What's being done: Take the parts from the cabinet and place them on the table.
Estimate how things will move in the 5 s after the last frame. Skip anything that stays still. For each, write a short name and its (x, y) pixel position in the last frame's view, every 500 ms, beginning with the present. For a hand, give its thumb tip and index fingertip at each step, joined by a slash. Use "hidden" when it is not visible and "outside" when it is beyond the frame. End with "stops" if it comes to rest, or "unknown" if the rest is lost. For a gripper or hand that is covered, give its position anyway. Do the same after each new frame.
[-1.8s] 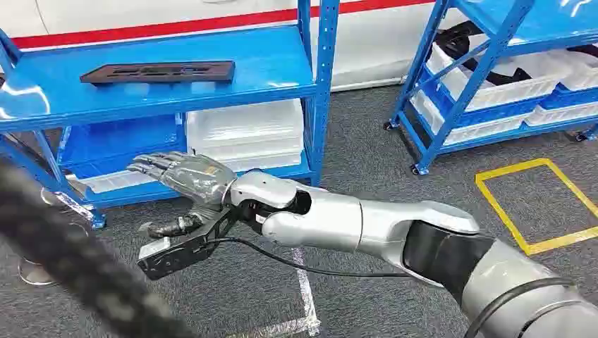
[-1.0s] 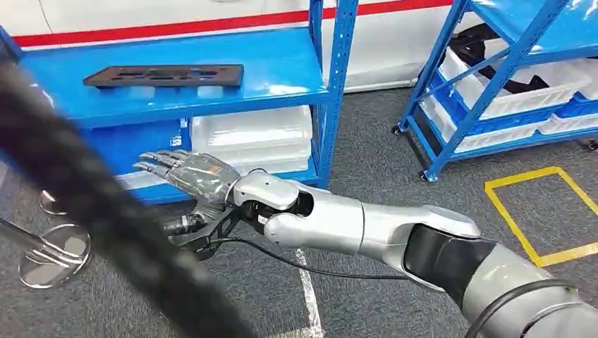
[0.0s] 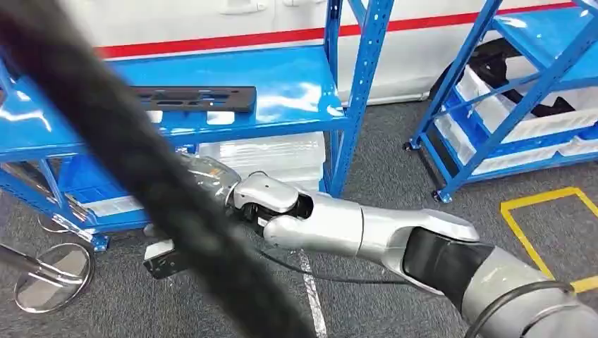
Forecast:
black license plate holder: (174, 98) (183, 103) (181, 108) (185, 110) (191, 113) (191, 118) (184, 123) (187, 129) (194, 140) (198, 154) (202, 168)
five-fingered robot hand: (149, 230)/(134, 167) (148, 227)/(135, 164) (148, 220)/(138, 159) (143, 218)/(136, 159) (140, 219)/(136, 160) (141, 219)/(138, 161) (145, 219)/(142, 162) (144, 219)/(142, 162) (147, 220)/(144, 164) (153, 222)/(149, 167) (161, 223)/(158, 171)

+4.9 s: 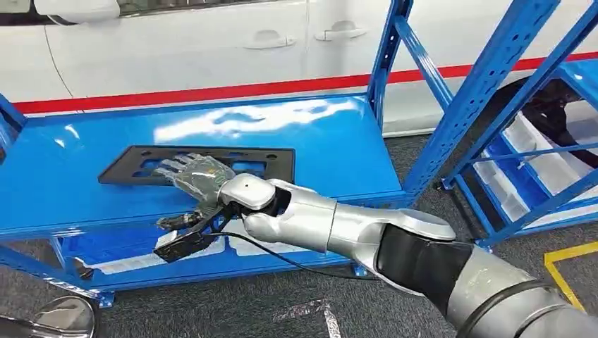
black license plate holder: (202, 166) (200, 177) (199, 188) (202, 195) (212, 188) (190, 182) (145, 171) (129, 147) (136, 107) (134, 102) (128, 108)
five-fingered robot hand: (158, 223)/(154, 170) (175, 221)/(172, 177) (192, 218)/(190, 184) (208, 214)/(208, 187) (217, 201)/(222, 181) (204, 194)/(211, 177) (178, 189)/(180, 168) (169, 176)/(170, 150) (172, 154)/(182, 122) (169, 147)/(182, 118) (164, 144)/(177, 120)

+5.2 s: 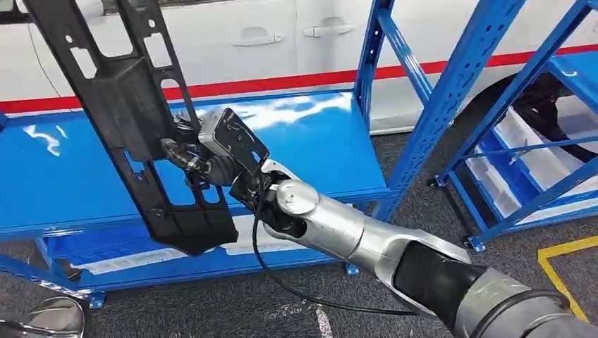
black license plate holder: (126, 110) (111, 125) (95, 140) (93, 133) (101, 121) (227, 47) (256, 67) (262, 67) (270, 78) (290, 101) (297, 110)
five-fingered robot hand: (163, 143)/(176, 120) (149, 161)/(160, 134) (136, 178)/(144, 148) (137, 174)/(146, 145) (144, 163)/(153, 135) (238, 86)/(256, 67) (266, 115)/(284, 96) (271, 115)/(290, 97) (277, 126)/(297, 108) (292, 156)/(312, 136) (296, 172)/(318, 148)

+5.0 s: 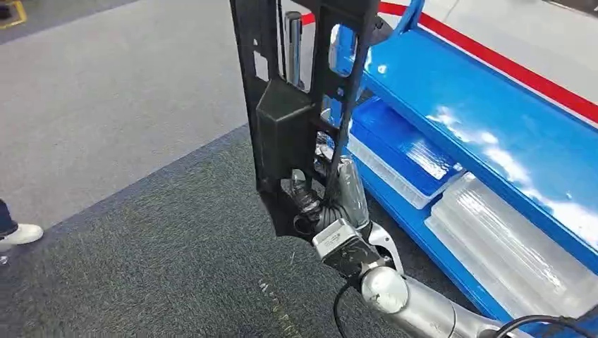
black license plate holder: (297, 110) (299, 107) (297, 107) (297, 109) (301, 110) (301, 109) (287, 95) (271, 76) (254, 58) (256, 48) (263, 39)
five-fingered robot hand: (296, 172)/(318, 148) (301, 168)/(323, 146) (298, 169)/(320, 146) (300, 170)/(322, 146) (302, 171)/(325, 148) (303, 170)/(325, 148) (295, 150)/(316, 126) (285, 125)/(305, 98) (276, 99)/(294, 71) (277, 86)/(294, 57) (281, 76)/(298, 46)
human hand on the right: outside (19, 114)/(23, 117) (88, 83)/(94, 87) (143, 65)/(150, 69) (209, 56)/(215, 60) outside outside outside (464, 91)/(470, 102) (477, 96)/(483, 108) (492, 103)/(499, 116)

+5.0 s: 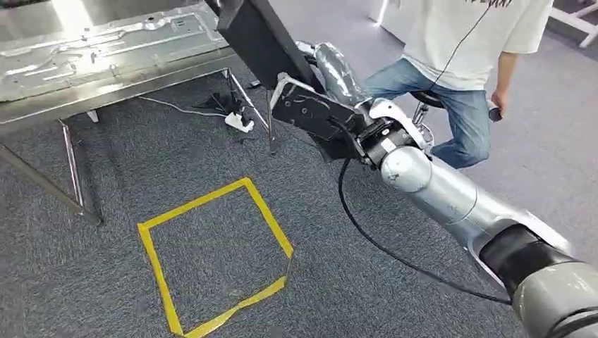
black license plate holder: (263, 39) (269, 49) (264, 56) (246, 73) (236, 82) (227, 91) (228, 95) (230, 100) (228, 100) (244, 99) (260, 100)
five-fingered robot hand: (281, 76)/(298, 46) (287, 83)/(302, 53) (283, 93)/(295, 63) (271, 106)/(278, 78) (264, 113)/(269, 86) (257, 121)/(260, 94) (256, 126)/(256, 99) (258, 128)/(260, 103) (256, 128)/(259, 103) (269, 123)/(269, 99) (282, 122)/(281, 98)
human hand on the right: (492, 103)/(499, 116) (524, 108)/(528, 123) (543, 119)/(541, 134) (564, 129)/(559, 144) (566, 135)/(560, 151) (567, 141)/(561, 158) (571, 148)/(564, 165) outside outside outside outside
human hand on the left: outside outside outside outside outside (514, 9)/(533, 6) (529, 15)/(548, 11) (581, 28)/(597, 21) outside outside outside

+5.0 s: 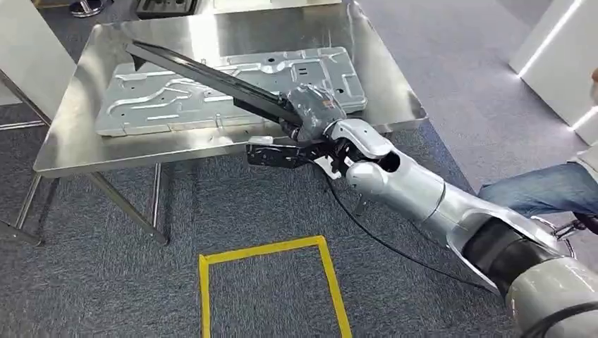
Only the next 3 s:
black license plate holder: (260, 100) (274, 103) (288, 119) (294, 135) (304, 132) (319, 134) (344, 141)
five-fingered robot hand: (282, 122)/(281, 98) (296, 124)/(292, 103) (303, 134)/(298, 114) (304, 147)/(298, 129) (311, 146)/(306, 127) (326, 148)/(322, 128) (353, 154)/(350, 134)

